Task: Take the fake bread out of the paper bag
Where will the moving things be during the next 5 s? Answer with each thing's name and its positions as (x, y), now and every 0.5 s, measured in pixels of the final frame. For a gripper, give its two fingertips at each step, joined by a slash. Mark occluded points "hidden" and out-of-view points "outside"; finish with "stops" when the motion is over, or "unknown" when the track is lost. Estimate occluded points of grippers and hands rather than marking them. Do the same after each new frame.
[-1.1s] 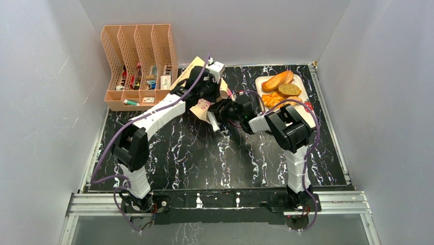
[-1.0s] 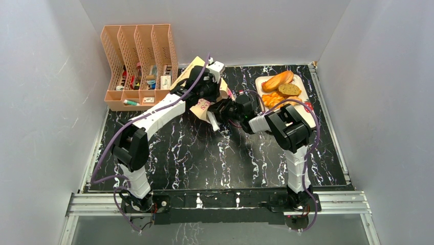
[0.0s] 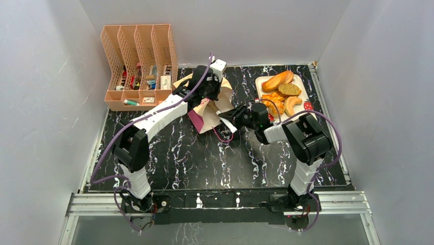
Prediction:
tan and pink paper bag: (204, 101) (205, 101) (207, 101) (206, 99) (202, 92) (200, 89) (203, 96) (206, 102) (204, 98) (203, 95) (205, 99)
white-handled metal tongs: (217, 112) (214, 112) (212, 112) (210, 111) (208, 107) (207, 105) (210, 110) (212, 114) (210, 112) (208, 111) (215, 118)
robot's right gripper: (219, 116)/(220, 119) (212, 113)/(213, 118) (214, 116)/(215, 122) (209, 110)/(211, 115) (206, 107)/(207, 112) (206, 107)/(207, 112) (213, 116)/(214, 120) (212, 114)/(213, 118) (207, 111)/(208, 116) (210, 116)/(211, 120) (218, 123)/(219, 127)

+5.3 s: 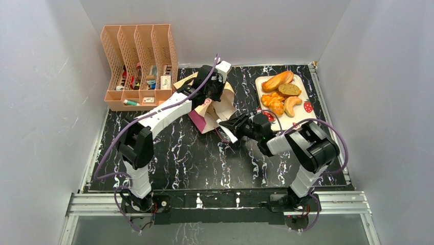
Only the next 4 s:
tan and pink paper bag: (205, 102) (204, 100) (205, 101) (207, 102) (207, 102) (205, 102) (204, 99) (210, 90) (216, 80)
white-handled metal tongs: (218, 122) (222, 120) (218, 121) (214, 118) (212, 116) (214, 117) (226, 122) (243, 119) (260, 117)
long golden fake bread: hidden hidden hidden hidden hidden hidden (217, 104) (240, 98) (264, 92)
robot's left gripper: (221, 92)/(221, 92) (220, 91)/(220, 91) (221, 92)/(221, 92) (223, 92)/(223, 92) (223, 95)/(223, 95) (221, 93)/(221, 93) (218, 84)/(218, 84) (220, 76)/(220, 76) (219, 60)/(219, 60)
robot's right gripper: (220, 124)/(220, 128) (222, 122)/(223, 125) (219, 123)/(220, 128) (214, 119)/(216, 125) (212, 118)/(213, 119) (216, 121)/(216, 124) (226, 129)/(226, 132) (246, 129)/(246, 131) (261, 119)/(263, 121)

